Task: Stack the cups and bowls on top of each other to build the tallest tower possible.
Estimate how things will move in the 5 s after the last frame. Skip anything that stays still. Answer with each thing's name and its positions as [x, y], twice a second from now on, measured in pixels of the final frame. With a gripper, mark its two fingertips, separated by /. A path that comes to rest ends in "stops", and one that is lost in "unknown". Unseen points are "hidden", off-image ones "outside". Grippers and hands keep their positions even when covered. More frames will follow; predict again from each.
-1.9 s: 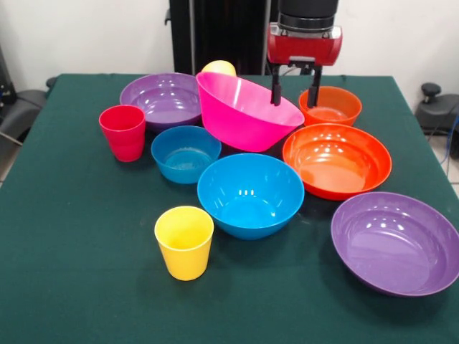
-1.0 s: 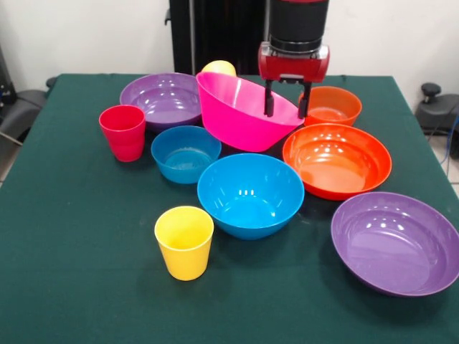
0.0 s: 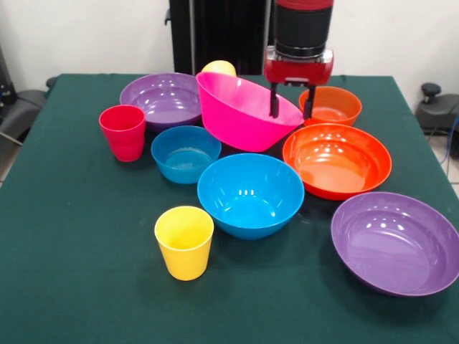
pink bowl: [249, 113] [249, 113] [249, 113] [249, 113] [251, 114] [252, 111] [261, 92] [263, 54] [260, 44] [251, 59] [256, 122]
small teal bowl: [186, 154] [186, 154] [186, 154] [186, 154] [185, 154] [183, 155] [178, 158] stops
wide orange bowl: [337, 161] [337, 161] [337, 161] [337, 161] [337, 161] [340, 161] [349, 161] stops
gripper: [305, 118]/[281, 116] [316, 114]/[291, 113] [315, 124]/[291, 123] [315, 130]/[291, 129] [306, 129]/[300, 129] [308, 117]/[302, 117] [314, 65]/[314, 65] [322, 21]/[322, 21] [321, 5]/[321, 5] [312, 27]/[312, 27] [319, 51]/[288, 46]

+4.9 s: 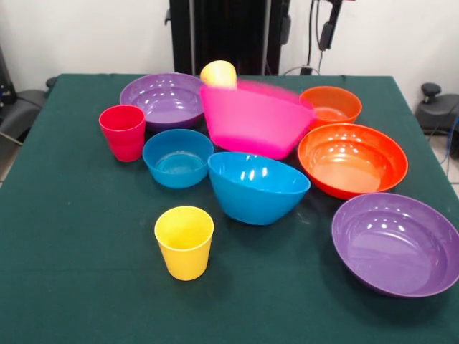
pink bowl: [256, 120] [255, 133] [255, 133] [255, 133] [255, 134] [253, 132] stops
large blue bowl: [257, 188] [251, 204] stops
gripper: [320, 48]/[290, 43] [319, 66]/[288, 61] [322, 80]/[291, 76] [307, 106]/[278, 102] [302, 114]/[275, 109] [303, 114]/[276, 110] [302, 120]/[276, 116] [305, 124]/[280, 120] [309, 127]/[284, 124] [312, 134]/[287, 131] [312, 140]/[287, 137]

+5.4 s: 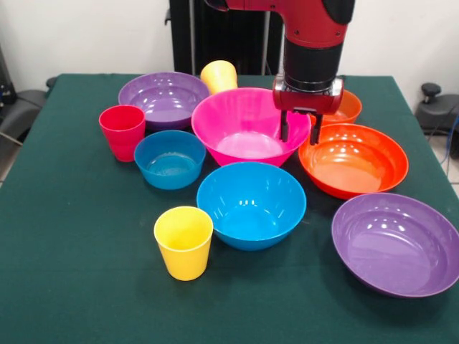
pink bowl: [251, 130] [248, 129] [252, 130] [268, 120] [276, 105] [277, 105] [273, 109] [251, 122] [235, 133] [242, 141] [251, 159]
gripper: [312, 143]/[289, 141] [303, 141]/[301, 141] [307, 136]/[306, 136] [321, 101]/[321, 101] [332, 78]/[332, 78] [335, 73]/[335, 73] [333, 76]/[333, 76] [314, 88]/[314, 88] [294, 104]/[294, 104] [300, 108]/[300, 108] [313, 118]/[305, 117]

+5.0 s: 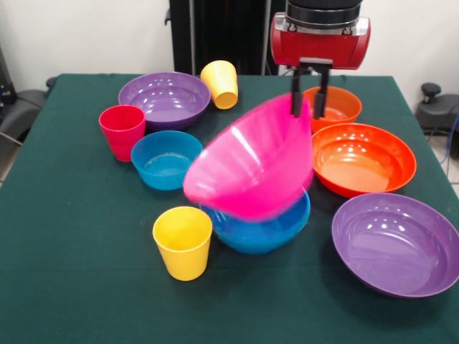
pink bowl: [251, 159] [260, 187] stops
gripper: [314, 118]/[303, 117] [326, 118]/[292, 115] [326, 117]/[292, 114] [326, 117]/[292, 113] [336, 115]/[302, 112] [348, 114]/[314, 112] [356, 117]/[323, 115] [355, 124]/[324, 121] [362, 123]/[333, 121] [366, 117]/[339, 115] [359, 122]/[332, 119]

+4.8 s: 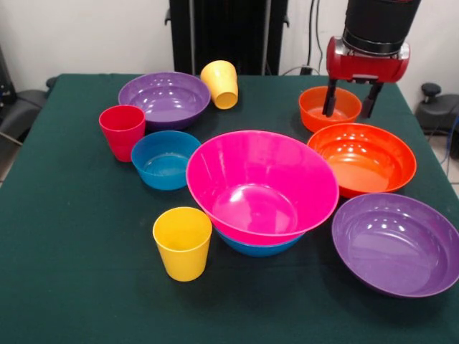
gripper: [362, 118]/[335, 116] [359, 122]/[332, 119] [398, 107]/[370, 103] [440, 103]/[411, 98] [433, 117]/[404, 111] [429, 126]/[402, 120] [434, 129]/[406, 123] [425, 140]/[398, 133] [415, 154]/[389, 147] [414, 166]/[388, 158] [424, 165]/[397, 158]

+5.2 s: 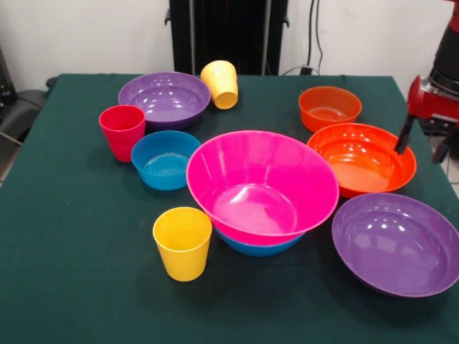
gripper: [433, 162]/[406, 155] outside/[436, 144] outside/[455, 134] outside/[451, 133] [458, 149]/[428, 140] [446, 151]/[416, 142] [441, 153]/[412, 144] [438, 164]/[408, 155] [424, 180]/[394, 171] [409, 193]/[382, 184] [408, 195]/[381, 186]

